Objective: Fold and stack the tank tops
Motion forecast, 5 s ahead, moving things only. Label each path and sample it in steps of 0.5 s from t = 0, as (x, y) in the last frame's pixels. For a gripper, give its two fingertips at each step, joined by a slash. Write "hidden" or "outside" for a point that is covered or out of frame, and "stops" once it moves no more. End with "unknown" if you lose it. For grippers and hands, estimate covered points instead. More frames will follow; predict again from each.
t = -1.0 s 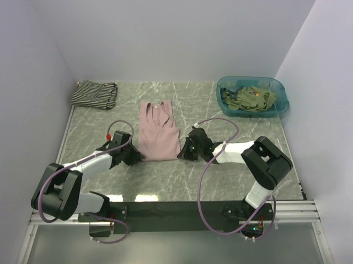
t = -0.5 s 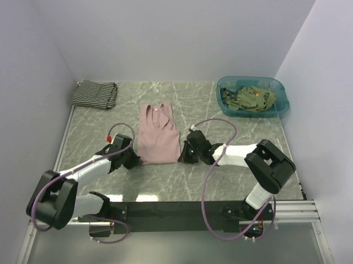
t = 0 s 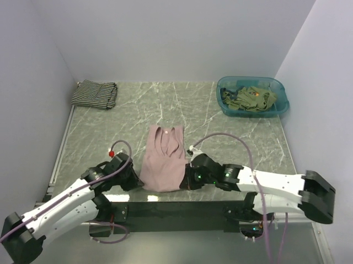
pink tank top: (164, 160) (165, 151) (163, 137) (170, 125) (170, 125) (170, 125) (170, 124) (171, 123) (171, 122) (170, 124) (174, 124)
robot's left gripper: (143, 184)/(143, 184) (144, 148)/(144, 148) (157, 112)/(157, 112) (168, 105)/(172, 102) (137, 100)/(143, 94) (149, 129)/(155, 122) (151, 129)/(155, 124) (152, 123)/(152, 123) (150, 120)/(155, 115) (158, 103)/(161, 100) (169, 126)/(170, 125)
robot's right gripper: (180, 186)/(180, 186) (181, 160)/(181, 160) (184, 138)/(184, 138) (192, 128)/(194, 129) (179, 127)/(187, 128) (171, 142)/(178, 143) (170, 140)/(174, 141) (174, 142)/(174, 142) (178, 147)/(183, 148) (172, 106)/(177, 108) (173, 115)/(176, 118)

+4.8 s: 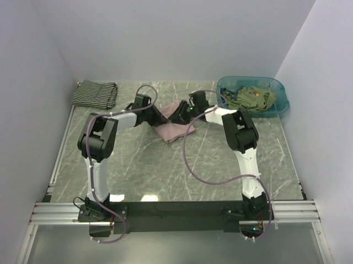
pink tank top: (173, 122) (175, 127) (173, 133) (173, 133) (174, 133) (171, 128) (143, 103) (120, 92) (107, 88) (97, 86) (92, 88)
robot's left gripper: (167, 122)/(168, 121) (166, 129)/(168, 127) (145, 120)/(154, 112) (153, 137)/(161, 129) (161, 138)/(170, 131) (160, 130)/(160, 130) (135, 97)/(135, 97) (109, 81)/(109, 81) (99, 80)/(99, 80) (86, 81)/(86, 81) (76, 82)/(78, 81)
robot's right gripper: (169, 118)/(172, 121) (176, 121)/(179, 124) (179, 131)/(182, 134) (180, 131)/(183, 133) (180, 130)/(183, 133) (179, 125)/(184, 128) (183, 104)/(190, 108) (182, 112)/(189, 115) (179, 110)/(187, 113) (177, 114)/(185, 117) (173, 113)/(182, 115)

